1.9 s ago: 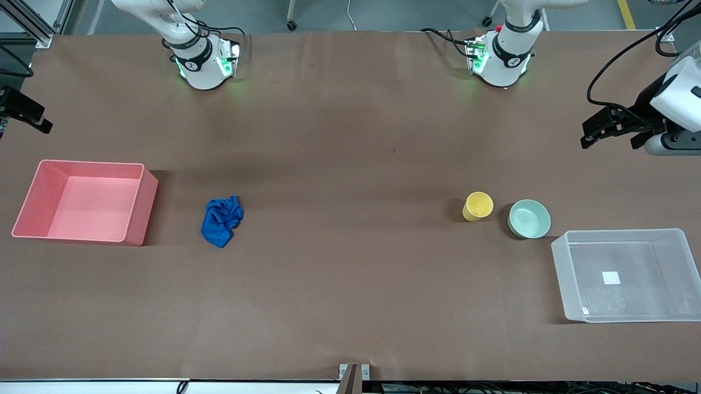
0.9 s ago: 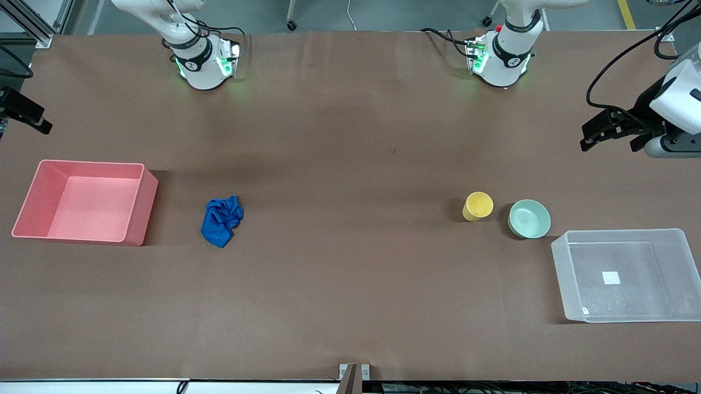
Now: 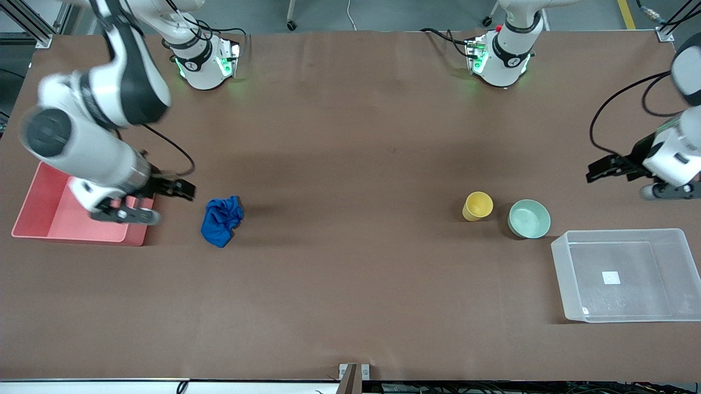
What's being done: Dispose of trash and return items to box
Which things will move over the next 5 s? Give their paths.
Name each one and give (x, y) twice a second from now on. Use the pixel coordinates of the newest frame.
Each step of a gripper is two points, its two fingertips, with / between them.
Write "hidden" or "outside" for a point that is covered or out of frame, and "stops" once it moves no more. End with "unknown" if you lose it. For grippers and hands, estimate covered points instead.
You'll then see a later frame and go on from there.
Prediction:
crumpled blue cloth: (222, 220) (222, 220) (222, 220) (222, 221) (197, 213) (134, 198) (70, 195) (101, 210) (107, 211) stops
mint green bowl: (529, 219) (529, 219) (529, 219) (529, 219) (527, 220) (526, 222) (542, 223) (589, 248) (621, 274) (611, 279) (606, 280)
robot's left gripper: (589, 179)/(626, 178) (560, 197)/(591, 194) (546, 211)/(572, 206) (531, 217)/(556, 212) (532, 219)/(545, 216) (541, 222)/(542, 222) (558, 219)/(559, 219) (604, 246)/(605, 246) (643, 277)/(644, 277) (628, 277)/(630, 277) (623, 280)/(638, 278)
robot's right gripper: (153, 194)/(189, 196) (196, 213)/(225, 213) (205, 220)/(233, 219) (217, 221)/(225, 222) (207, 216)/(210, 216) (118, 195)/(123, 195) (63, 195)/(67, 195) (92, 210)/(100, 209) (57, 205)/(89, 204) (44, 167)/(81, 171) outside/(29, 135)

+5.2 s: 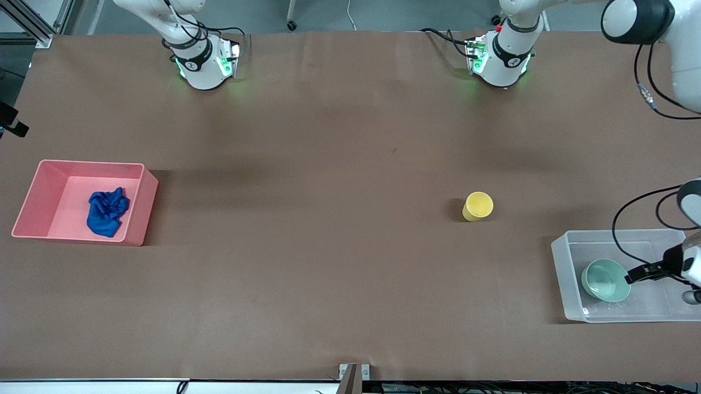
yellow cup: (478, 206) (478, 206) (478, 206) (478, 206) (477, 206) (476, 207) (474, 208) (492, 219) (546, 236) (605, 253) (625, 261)
robot's left gripper: (629, 281)/(651, 277) (614, 260)/(645, 260) (535, 214)/(564, 215) (493, 207)/(519, 209) (476, 209)/(501, 212) (476, 208)/(491, 209) (483, 210)/(484, 210) (499, 222)/(500, 222) (564, 238)/(566, 239) (626, 258)/(627, 258) (639, 264)/(640, 264)
robot's right gripper: outside/(25, 133) outside/(39, 135) stops

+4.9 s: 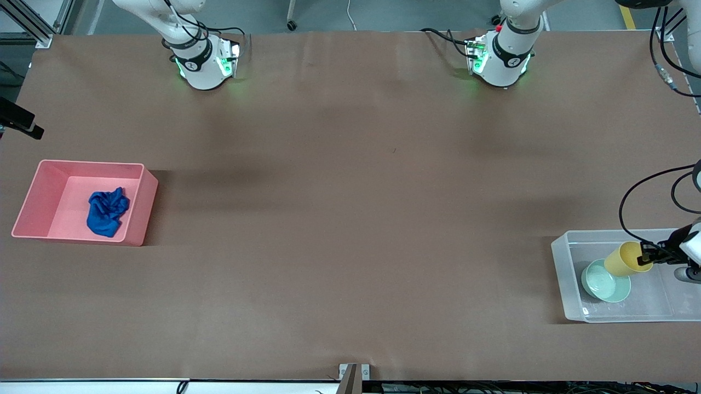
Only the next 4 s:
yellow cup: (628, 259) (619, 265) (618, 272) stops
robot's left gripper: (640, 263)/(641, 263) (631, 268)/(632, 268) (629, 274)/(642, 275) (638, 270)/(679, 276) (622, 212)/(670, 220) (644, 143)/(697, 149) (625, 122)/(676, 126) (604, 123)/(652, 126) (604, 133)/(651, 136)

